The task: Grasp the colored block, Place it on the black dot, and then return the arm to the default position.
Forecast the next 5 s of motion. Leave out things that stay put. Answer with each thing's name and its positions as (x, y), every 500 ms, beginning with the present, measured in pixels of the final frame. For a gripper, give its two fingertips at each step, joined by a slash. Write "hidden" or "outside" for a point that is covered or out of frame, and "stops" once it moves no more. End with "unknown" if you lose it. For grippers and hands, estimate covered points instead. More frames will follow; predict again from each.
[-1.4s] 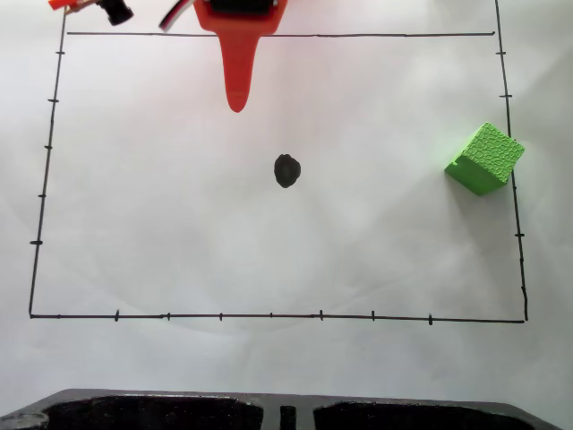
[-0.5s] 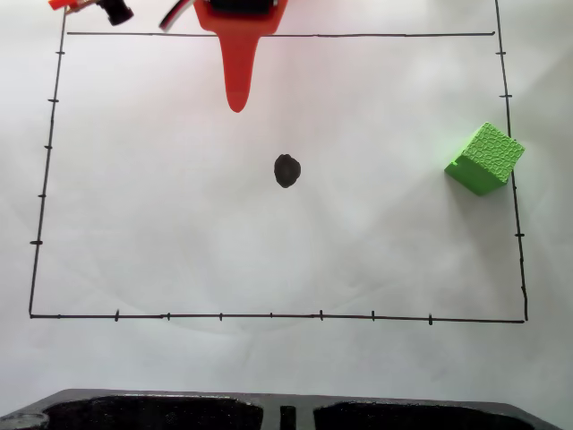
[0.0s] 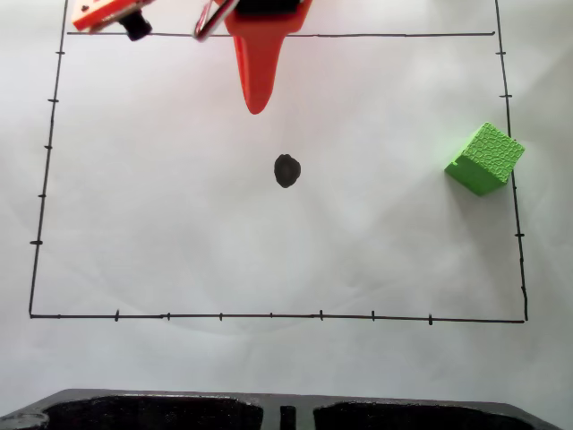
orange gripper: (256, 113)/(253, 107) (316, 130)/(310, 126) (377, 148)/(366, 145) (434, 159)/(422, 156) (466, 141)/(454, 133) (441, 163)/(448, 120) (463, 189)/(476, 115) (466, 188)/(486, 110) (475, 195)/(494, 115) (476, 204)/(493, 125) (472, 205)/(490, 134)

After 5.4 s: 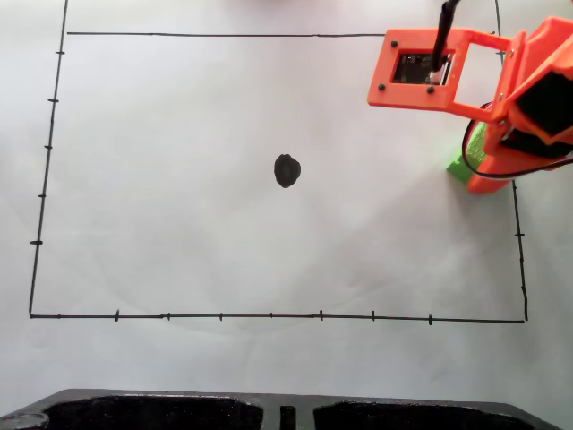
green cube: (484, 157) (483, 155) (482, 152) hidden hidden hidden hidden hidden hidden hidden (280, 168)
orange gripper: (473, 190)/(490, 141) (474, 185)/(488, 138) (475, 180)/(485, 136) (412, 185)/(416, 141) (349, 190)/(346, 145) (298, 196)/(289, 151) (286, 198)/(277, 154) (288, 208)/(277, 152) (266, 145)/(259, 105) (243, 81)/(241, 57) (220, 18)/(223, 9)

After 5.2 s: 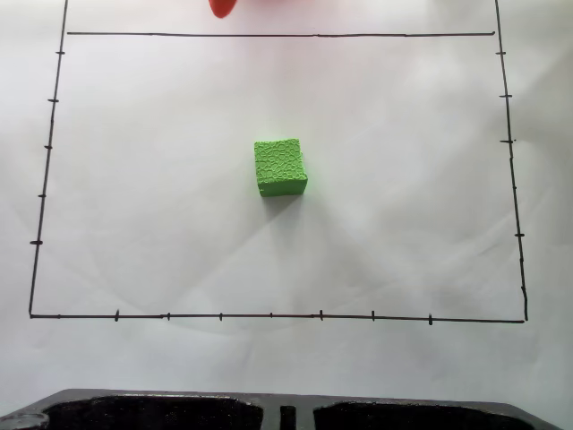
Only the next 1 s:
orange gripper: (221, 16)/(223, 9) (222, 47)/(224, 39) (231, 90)/(233, 83)

